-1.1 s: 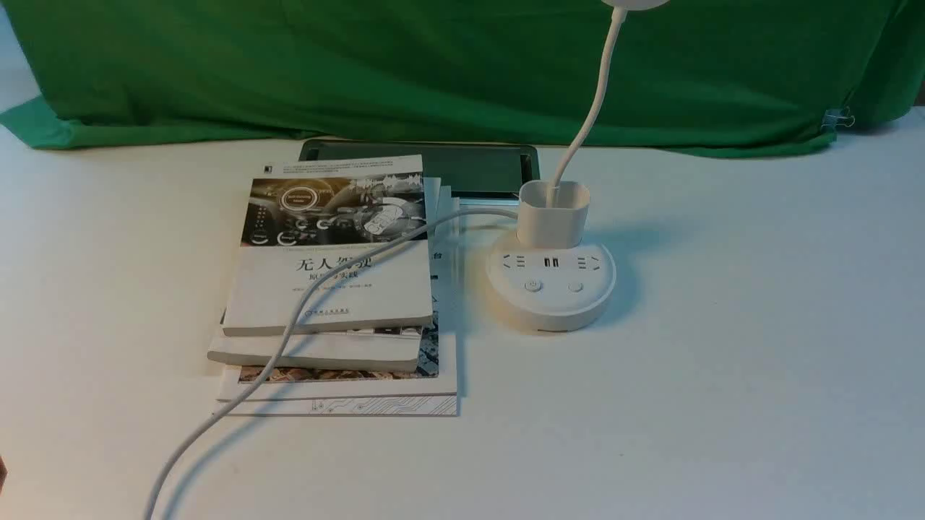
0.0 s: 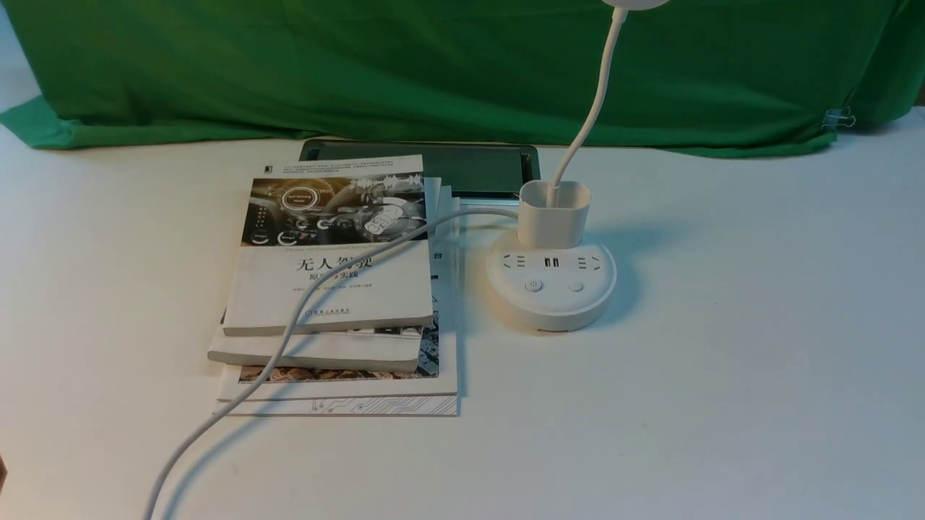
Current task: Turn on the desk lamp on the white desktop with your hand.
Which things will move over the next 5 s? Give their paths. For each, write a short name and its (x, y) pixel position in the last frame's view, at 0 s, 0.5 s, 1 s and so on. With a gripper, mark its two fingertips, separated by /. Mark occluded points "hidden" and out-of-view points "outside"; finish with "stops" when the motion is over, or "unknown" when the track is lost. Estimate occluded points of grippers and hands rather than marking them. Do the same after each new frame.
robot's right gripper: outside outside outside outside (732, 252)/(735, 250) (610, 267)/(612, 266) (580, 268)/(583, 266) (577, 283)/(580, 281) (575, 296)/(578, 294) (638, 236)/(643, 233) (856, 241)/(868, 235)

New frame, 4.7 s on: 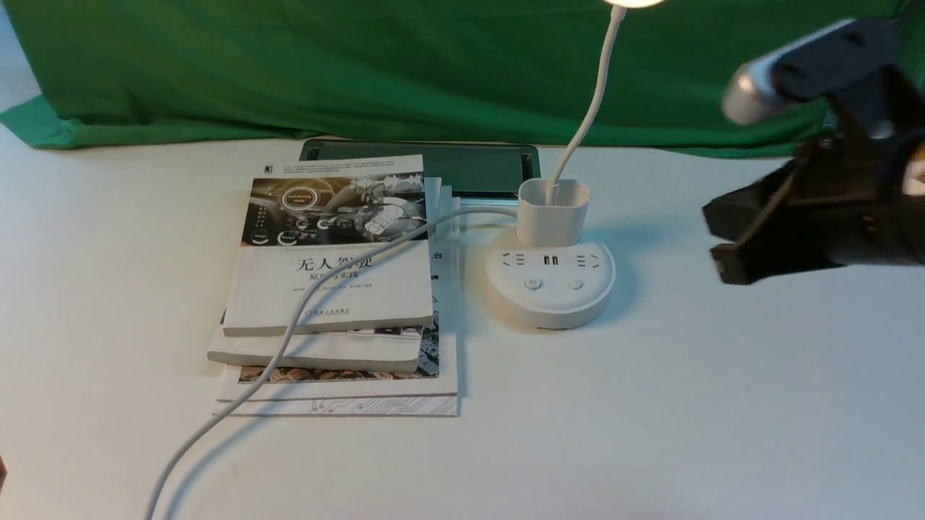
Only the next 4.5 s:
robot's right gripper: (705, 220)/(713, 216) (920, 280)/outside outside outside outside stops

